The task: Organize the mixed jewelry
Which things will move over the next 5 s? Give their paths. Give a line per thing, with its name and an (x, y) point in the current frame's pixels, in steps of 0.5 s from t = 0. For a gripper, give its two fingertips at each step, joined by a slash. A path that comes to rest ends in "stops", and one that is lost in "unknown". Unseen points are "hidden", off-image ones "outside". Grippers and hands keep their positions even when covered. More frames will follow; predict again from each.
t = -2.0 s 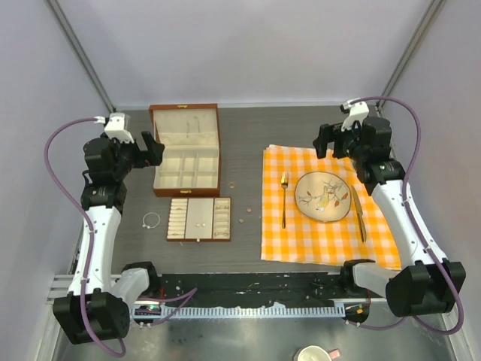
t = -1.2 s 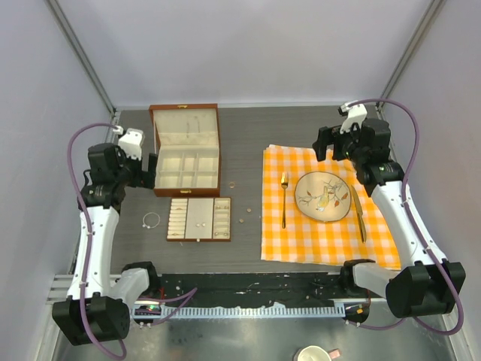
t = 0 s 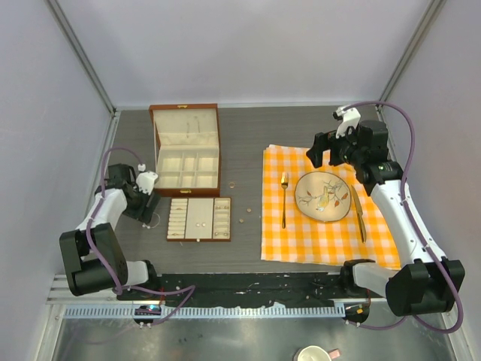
silver bangle with pearls: (151, 220) (151, 220) (147, 221) (150, 198) (153, 175) (164, 160) (167, 156) (167, 159) (169, 161) stops
robot's left gripper: (132, 213)/(149, 220) (134, 217)/(147, 222) (141, 219)/(141, 219) (134, 206)/(134, 206) (145, 170)/(145, 170) (167, 154)/(168, 154) (166, 154)/(166, 154) (165, 155)/(165, 155) (165, 157)/(165, 157) (164, 158)/(169, 161) (163, 158)/(170, 162)

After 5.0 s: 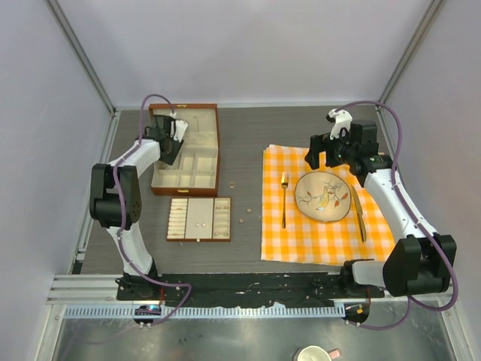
robot's left gripper: (163, 157)/(170, 161) (171, 149)/(182, 156) (207, 160)/(218, 172) (203, 167)/(215, 179) (179, 166)/(195, 177) (165, 170)/(182, 179) (161, 169)/(179, 178) stops
robot's right gripper: (307, 158)/(330, 152) (306, 159)/(329, 152) (304, 161)/(325, 155) (277, 171)/(293, 160) (253, 171)/(262, 160) (236, 177)/(240, 169) (232, 182)/(236, 174) (231, 183)/(234, 175) stops

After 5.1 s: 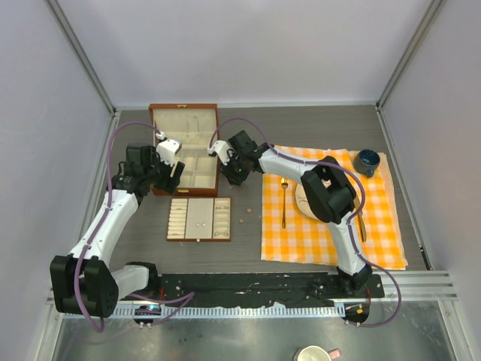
robot's left gripper: (162, 172)/(179, 181) (162, 172)/(179, 181) (161, 173)/(179, 182) (160, 172)/(178, 181) (161, 172)/(178, 182) (172, 173)/(188, 180) (193, 149)/(207, 151) (211, 140)/(224, 139) (221, 135)/(230, 133) (225, 134)/(234, 132) (227, 135)/(236, 133)
robot's right gripper: (231, 183)/(234, 178) (230, 184)/(233, 179) (229, 183)/(231, 178) (229, 181)/(230, 179) (233, 180)/(233, 180) (242, 173)/(242, 173) (233, 138)/(233, 138) (233, 133)/(233, 133) (237, 126)/(237, 126) (239, 126)/(239, 126) (239, 129)/(239, 129)

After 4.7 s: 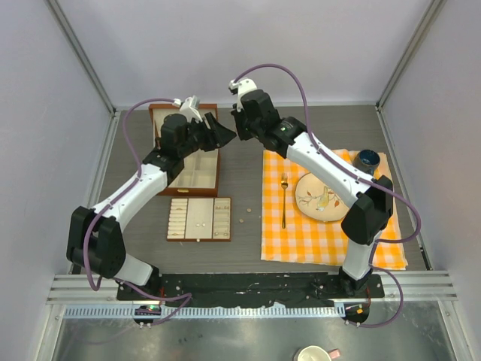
small gold ring: hidden hidden hidden hidden (245, 141) (245, 144) (245, 145) (244, 147) (243, 148) (243, 148) (252, 167)
robot's left gripper: (226, 135)/(235, 133) (229, 134)/(237, 132) (229, 132)/(237, 131) (233, 131)/(241, 131) (232, 135)/(240, 137) (234, 140)/(241, 142) (235, 141)/(241, 143) (237, 142)/(243, 142) (238, 143)/(243, 144) (240, 143)/(243, 143) (243, 144)/(245, 144)
robot's right gripper: (239, 126)/(239, 126) (240, 131)/(240, 131) (242, 132)/(242, 132) (244, 137)/(244, 136) (247, 137)/(248, 137) (248, 141)/(248, 141) (247, 141)/(247, 141) (246, 142)/(246, 142) stops

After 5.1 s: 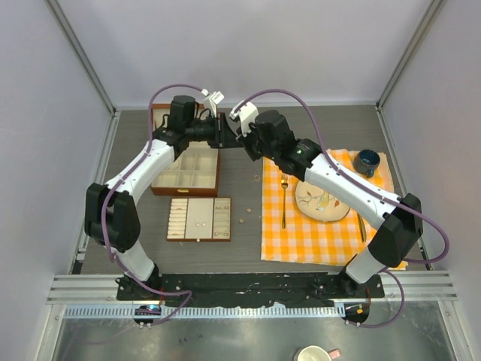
robot's left gripper: (244, 144)/(245, 144) (233, 142)/(238, 142) (223, 142)/(230, 142) (219, 144)/(226, 144) (217, 144)/(225, 145) (216, 145)/(224, 145) (215, 145)/(222, 146) (214, 146)/(221, 146) (213, 146)/(221, 146) (213, 148)/(220, 148) (218, 150)/(223, 154)
robot's right gripper: (244, 143)/(244, 143) (258, 154)/(260, 153) (257, 176)/(261, 170) (256, 180)/(259, 172) (259, 181)/(260, 174) (258, 181)/(259, 175) (257, 181)/(258, 175) (258, 181)/(259, 175) (258, 181)/(258, 179) (257, 182)/(257, 182) (244, 171)/(244, 171)

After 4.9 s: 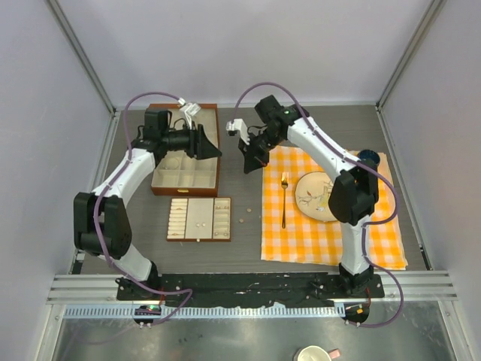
robot's left gripper: (217, 150)/(222, 153) (229, 153)/(234, 161) (228, 159)/(233, 170) (234, 156)/(236, 173) (235, 159)/(236, 180) (236, 161)/(236, 177) (237, 165)/(237, 175) (237, 167)/(237, 176) (238, 171)/(238, 175) stops
robot's right gripper: (245, 172)/(245, 172) (239, 172)/(239, 172) (234, 170)/(234, 170) (234, 171)/(234, 171) (234, 171)/(234, 171) (234, 171)/(234, 171) (234, 172)/(234, 172) (235, 172)/(235, 172) (236, 172)/(236, 172) (237, 171)/(237, 171) (240, 171)/(240, 171)

